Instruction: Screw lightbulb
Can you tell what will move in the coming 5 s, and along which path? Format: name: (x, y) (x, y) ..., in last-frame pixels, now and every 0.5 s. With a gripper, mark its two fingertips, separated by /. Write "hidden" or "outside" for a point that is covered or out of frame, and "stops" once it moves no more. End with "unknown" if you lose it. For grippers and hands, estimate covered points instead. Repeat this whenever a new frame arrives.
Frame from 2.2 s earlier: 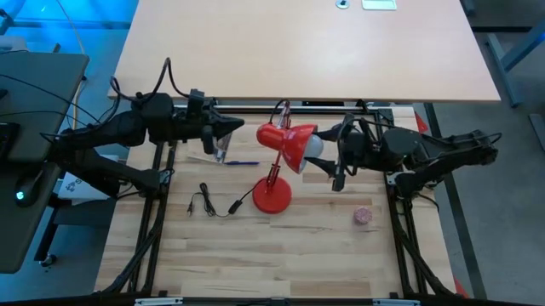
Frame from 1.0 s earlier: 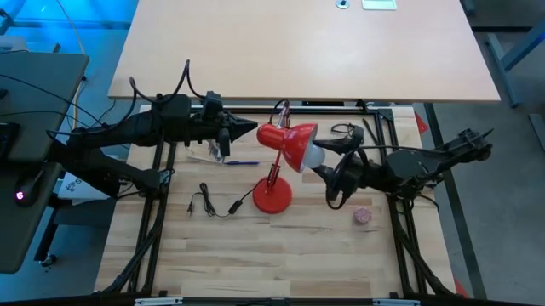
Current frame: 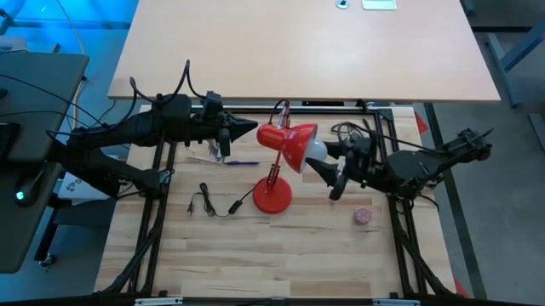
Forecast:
robot's left gripper: (257, 123)/(257, 123) (252, 126)/(252, 126) (246, 131)/(246, 131) (249, 131)/(249, 131) (253, 136)/(253, 136) (254, 135)/(254, 135) (254, 134)/(254, 134) (254, 132)/(254, 132) (254, 131)/(254, 131) (254, 130)/(254, 130) (254, 127)/(254, 127)

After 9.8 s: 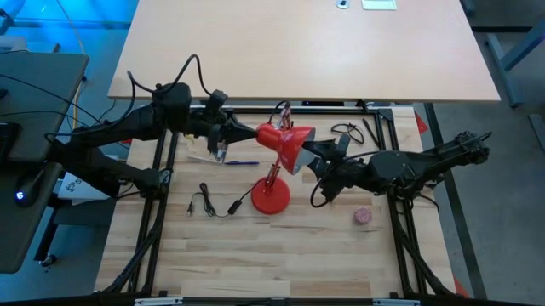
white lightbulb: (299, 150) (300, 152) (301, 152) (301, 152) (301, 152) (303, 155) (308, 160) stops
red desk lamp: (282, 159) (282, 159) (282, 160) (282, 160) (282, 160) (284, 161) (287, 165) stops
robot's left gripper: (259, 137)/(259, 137) (267, 143)/(267, 143) (245, 123)/(245, 123) (254, 121)/(254, 121) (256, 128)/(256, 128) (260, 132)/(260, 132) (261, 130)/(261, 130) stops
robot's right gripper: (297, 155)/(300, 143) (300, 155)/(303, 144) (300, 157)/(302, 146) (300, 157)/(303, 146) (300, 157)/(302, 146) (301, 161)/(304, 150) (308, 167)/(312, 156) (308, 171)/(312, 158) (308, 170)/(312, 158) (307, 173)/(312, 157) (309, 175)/(316, 156)

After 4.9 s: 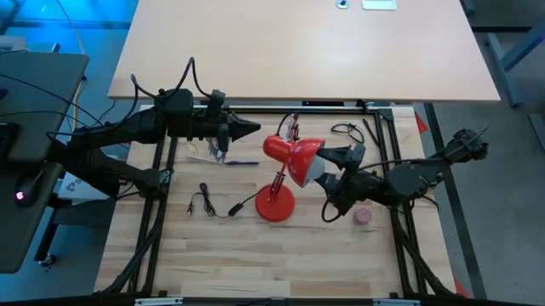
robot's right gripper: (308, 173)/(315, 153) (312, 185)/(318, 166) (312, 184)/(319, 163) (314, 180)/(323, 155) (313, 185)/(320, 162) (311, 177)/(318, 156) (311, 179)/(316, 160) (312, 179)/(317, 161) (312, 178)/(316, 163) (314, 176)/(318, 163) (324, 174)/(332, 157)

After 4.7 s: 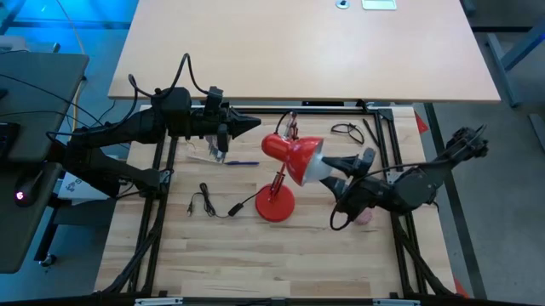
white lightbulb: (313, 165) (320, 172) (329, 178) (342, 173) (330, 173) (332, 174) (330, 172) (329, 169) (327, 171) (327, 172) (329, 165)
robot's left gripper: (261, 121)/(261, 121) (258, 118)/(258, 118) (256, 116)/(256, 116) (254, 130)/(254, 130) (228, 140)/(228, 140) (243, 147)/(243, 147) (253, 142)/(253, 142) (252, 141)/(252, 141) (243, 129)/(243, 129) stops
robot's right gripper: (317, 174)/(323, 160) (329, 181)/(337, 162) (335, 193)/(338, 171) (349, 188)/(349, 166) (336, 187)/(338, 168) (339, 185)/(339, 170) (341, 186)/(345, 164) (337, 185)/(341, 164) (328, 184)/(333, 165) (332, 186)/(334, 168) (337, 173)/(336, 165)

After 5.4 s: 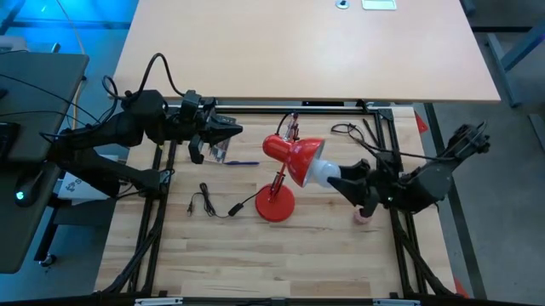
white lightbulb: (322, 172) (318, 173) (314, 171) (310, 167) (307, 165) (306, 164) stops
robot's left gripper: (243, 128)/(243, 128) (243, 127)/(243, 127) (243, 128)/(243, 128) (249, 139)/(249, 139) (257, 141)/(257, 141) (259, 141)/(259, 141) (261, 142)/(261, 142) (257, 142)/(257, 142) (253, 137)/(253, 137) (259, 143)/(259, 143) (258, 141)/(258, 141)
robot's right gripper: (329, 179)/(329, 169) (333, 178)/(330, 168) (319, 181)/(319, 167) (315, 177)/(316, 163) (311, 176)/(312, 163) (312, 172)/(313, 159) (308, 171)/(309, 160) (307, 172)/(309, 161) stops

